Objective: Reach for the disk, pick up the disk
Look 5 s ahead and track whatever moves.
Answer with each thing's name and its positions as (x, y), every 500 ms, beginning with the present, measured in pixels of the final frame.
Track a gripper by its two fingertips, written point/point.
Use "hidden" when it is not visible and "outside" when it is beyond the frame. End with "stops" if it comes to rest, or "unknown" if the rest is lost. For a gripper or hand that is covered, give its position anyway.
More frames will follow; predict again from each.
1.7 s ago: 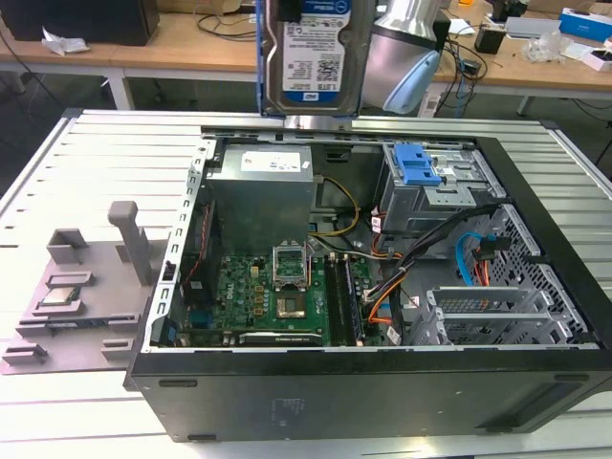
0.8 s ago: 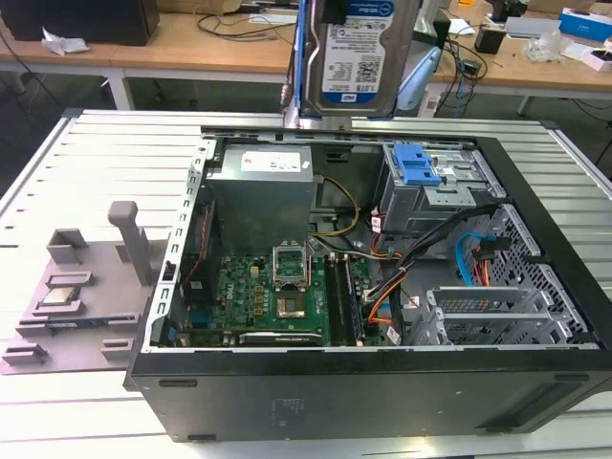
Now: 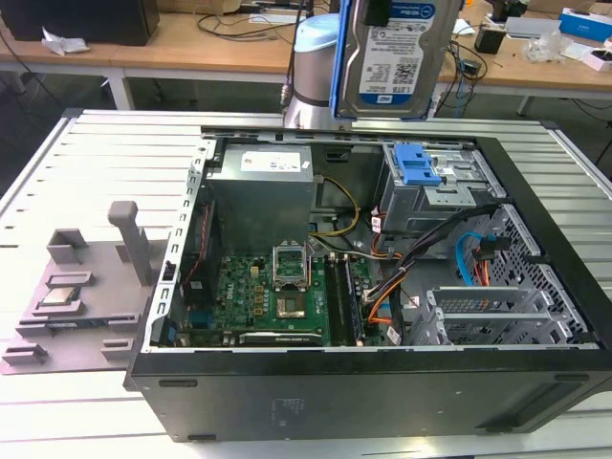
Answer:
hard disk in blue caddy: (396, 40) (403, 44) (411, 48) (418, 52) (421, 57) (422, 63) (423, 69) (424, 75) (425, 81) (425, 87) (428, 97)
black two-finger gripper: (377, 24)/(373, 16) (385, 28)/(380, 20) (393, 33)/(388, 24) (401, 37)/(395, 28) (403, 43)/(397, 33) (404, 49)/(398, 38) (404, 55)/(399, 44) (405, 61)/(399, 49) (405, 67)/(400, 55) (406, 74)/(400, 61) (408, 85)/(402, 71)

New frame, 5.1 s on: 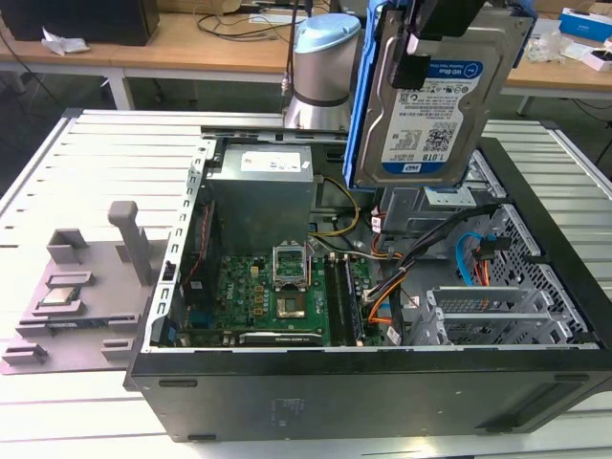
hard disk in blue caddy: (428, 99) (438, 117) (444, 130) (446, 136) (448, 140) (453, 149) (460, 160) (468, 176) (477, 191) (486, 207) (501, 212)
black two-finger gripper: (408, 87)/(403, 73) (415, 109)/(409, 92) (419, 124)/(412, 106) (420, 130)/(413, 112) (421, 135)/(414, 117) (425, 145)/(417, 126) (430, 158)/(422, 137) (439, 176)/(431, 154) (448, 194)/(439, 171) (456, 212)/(447, 188) (474, 217)/(463, 193)

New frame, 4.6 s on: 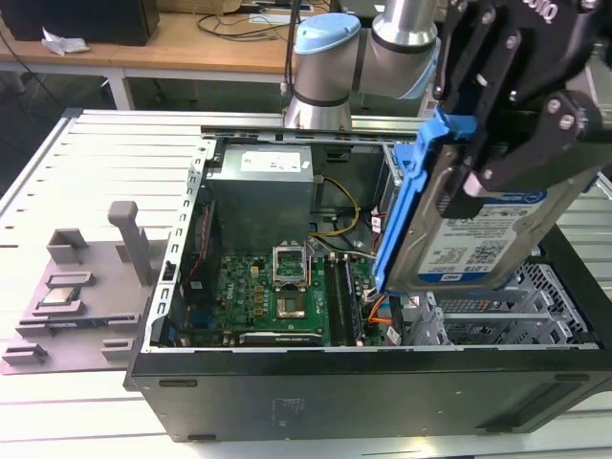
hard disk in blue caddy: (488, 210) (504, 212) (520, 214) (536, 216) (552, 218) (568, 220) (580, 221) (586, 226) (585, 237) (573, 245) (563, 247)
black two-finger gripper: (458, 215)/(448, 191) (478, 218)/(467, 193) (497, 220)/(485, 196) (517, 222)/(504, 198) (536, 225)/(522, 200) (554, 226)/(539, 201) (566, 228)/(551, 203) (571, 233)/(556, 208) (568, 243)/(554, 219) (555, 251)/(541, 226) (544, 252)/(531, 227)

